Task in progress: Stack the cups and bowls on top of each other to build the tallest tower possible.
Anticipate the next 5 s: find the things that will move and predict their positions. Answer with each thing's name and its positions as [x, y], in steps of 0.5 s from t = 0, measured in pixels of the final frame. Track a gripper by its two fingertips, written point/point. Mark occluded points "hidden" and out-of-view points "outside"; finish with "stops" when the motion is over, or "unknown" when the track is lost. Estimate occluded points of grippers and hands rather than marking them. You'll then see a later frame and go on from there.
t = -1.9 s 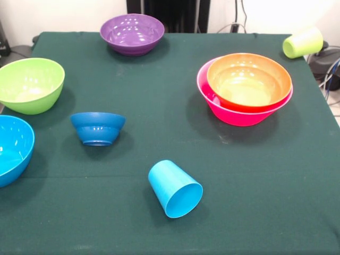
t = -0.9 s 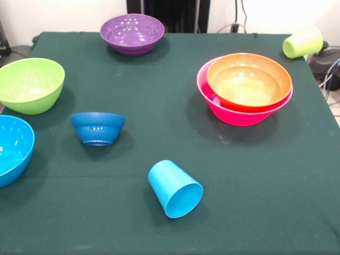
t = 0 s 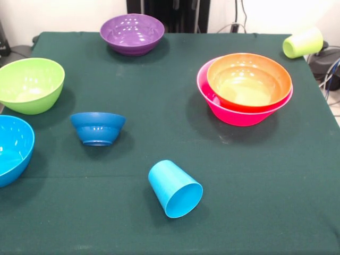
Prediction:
gripper: [193, 9]/[180, 9] [194, 19]/[181, 19] [193, 24]/[180, 24] [191, 25]/[178, 25] [189, 24]/[176, 24] [187, 25]/[174, 24] [183, 25]/[170, 24] [180, 25]/[167, 24] [179, 28]/[165, 28] stops

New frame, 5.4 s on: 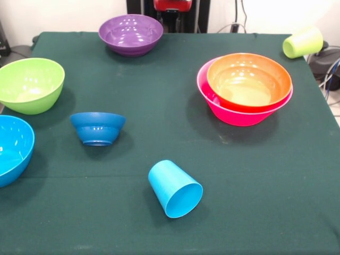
purple bowl: [131, 35] [128, 36] [123, 38] [121, 39] [120, 40] [118, 41] [114, 42] stops
gripper: [177, 29]/[164, 29] [174, 32]/[161, 32] [169, 36]/[156, 36] [169, 38]/[156, 39] [171, 39]/[158, 40] [170, 40]/[156, 40] [168, 44]/[155, 44] [168, 45]/[154, 46] [168, 45]/[154, 45] [169, 45]/[155, 46] [174, 45]/[160, 47]

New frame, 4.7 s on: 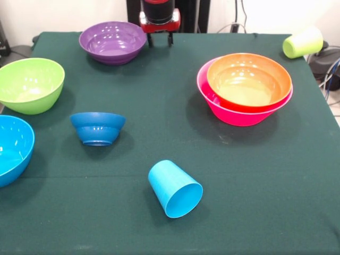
purple bowl: [113, 43] [113, 43] [113, 43] [113, 43] [113, 43] [113, 43] [113, 43] [112, 37] [114, 31] [110, 33] [107, 37]
gripper: [170, 45]/[156, 46] [178, 45]/[164, 47] [184, 44]/[171, 46] [185, 37]/[171, 39] [183, 32]/[168, 33] [178, 32]/[163, 32] [170, 34]/[155, 34] [164, 44]/[149, 44] [162, 51]/[148, 51] [161, 48]/[146, 48] [159, 42]/[143, 42]

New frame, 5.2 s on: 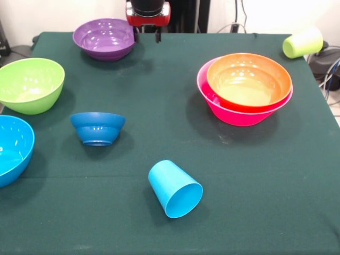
purple bowl: [106, 39] [106, 39] [107, 38] [108, 36] [112, 32] [116, 33] stops
gripper: [157, 42]/[142, 42] [154, 42]/[138, 42] [154, 42]/[139, 42] [154, 45]/[139, 45] [150, 49]/[134, 49] [144, 48]/[129, 48] [142, 47]/[126, 47] [152, 40]/[136, 40] [172, 28]/[156, 29] stops

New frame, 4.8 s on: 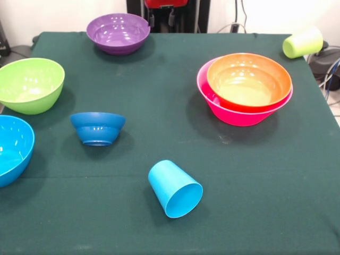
purple bowl: [118, 33] [118, 33] [118, 33] [118, 33] [119, 33] [119, 33] [121, 34] [121, 33] [117, 29] stops
gripper: [171, 25]/[156, 26] [170, 27]/[156, 29] [163, 28]/[149, 30] [155, 26]/[140, 28] [154, 24]/[141, 26] [158, 26]/[144, 28] [157, 26]/[143, 28] [155, 25]/[142, 26] [149, 25]/[145, 26] [145, 25]/[143, 25] [146, 25]/[144, 26]

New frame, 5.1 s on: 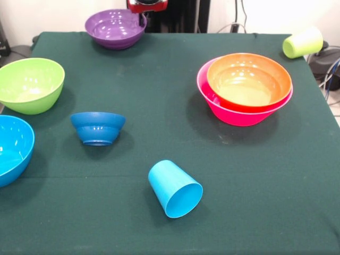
purple bowl: [116, 29] [121, 28] [128, 30] [135, 34] [144, 37] [151, 33] [156, 25] [177, 21] [200, 20] [229, 23] [246, 21]
gripper: [148, 26]/[146, 26] [152, 27]/[152, 27] [158, 28]/[158, 28] [165, 27]/[165, 27] [173, 24]/[173, 24] [182, 21]/[182, 21] [188, 13]/[188, 13] [207, 6]/[207, 6] [231, 3]/[231, 3] [258, 6]/[258, 6] [278, 3]/[278, 3]

